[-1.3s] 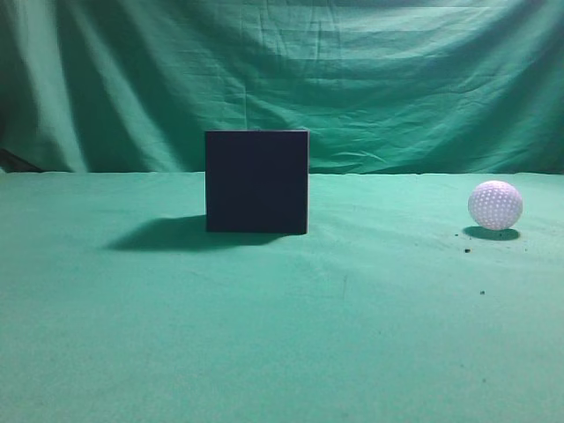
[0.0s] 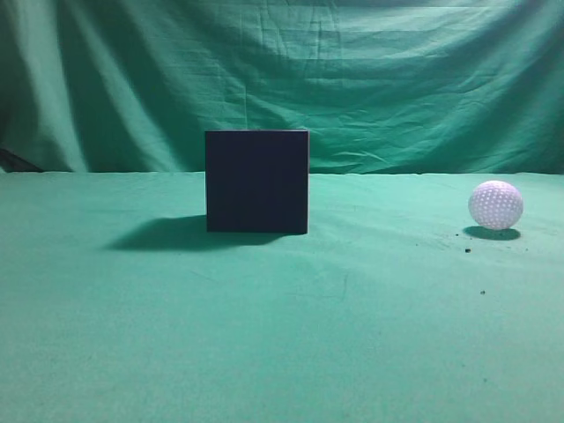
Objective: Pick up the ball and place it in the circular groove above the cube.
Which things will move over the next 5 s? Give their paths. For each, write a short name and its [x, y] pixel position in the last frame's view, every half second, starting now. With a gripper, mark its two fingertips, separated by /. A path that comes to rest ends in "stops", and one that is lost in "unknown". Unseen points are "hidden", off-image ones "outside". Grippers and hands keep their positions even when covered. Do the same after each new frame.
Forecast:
white dimpled ball: [495, 205] [495, 205] [495, 205] [495, 205] [495, 202] [491, 189] [401, 156] [288, 119] [263, 123] [262, 130] [262, 130]
robot's right gripper: outside outside outside [552, 138]/outside [468, 209]/[527, 207] [468, 212]/[500, 211] [329, 68]/[357, 71] [241, 115]/[269, 116] [231, 117]/[277, 118] [251, 21]/[258, 23] outside

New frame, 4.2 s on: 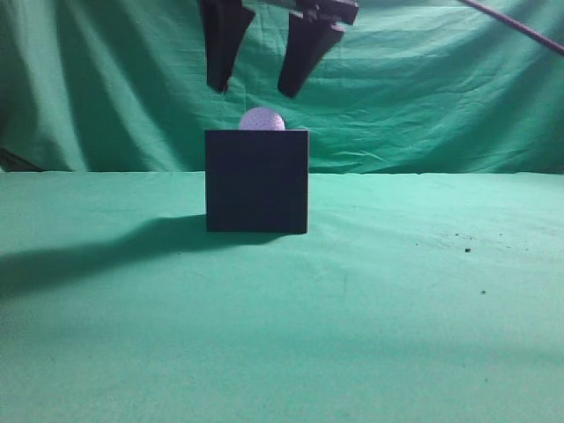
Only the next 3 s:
robot's right gripper: [224, 89]/[272, 92] outside outside outside stops

